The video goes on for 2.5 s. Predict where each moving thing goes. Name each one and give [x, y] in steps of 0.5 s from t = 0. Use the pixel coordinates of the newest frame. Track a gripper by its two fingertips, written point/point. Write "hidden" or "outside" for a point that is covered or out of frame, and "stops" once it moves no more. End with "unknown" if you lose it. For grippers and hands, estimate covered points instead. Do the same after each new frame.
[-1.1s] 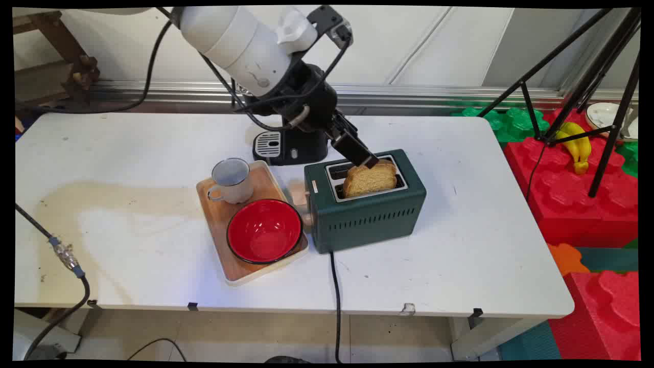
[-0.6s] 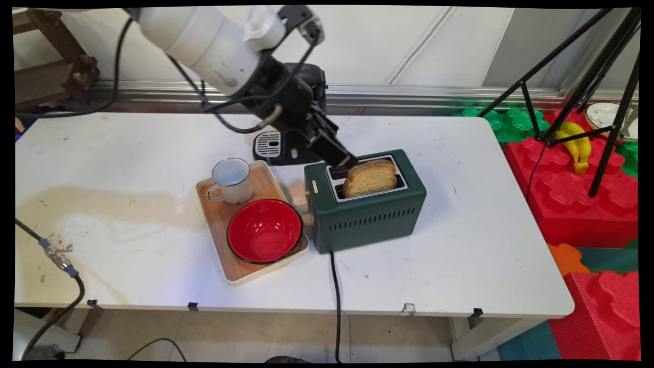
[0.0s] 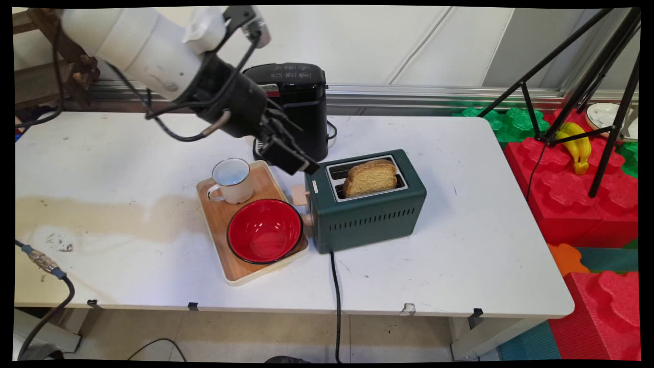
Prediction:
gripper: [311, 172]/[317, 167] [294, 179]/[301, 172] [288, 181]/[294, 174] [289, 179]/[294, 173] [292, 183]/[297, 177] [297, 193]/[303, 186]

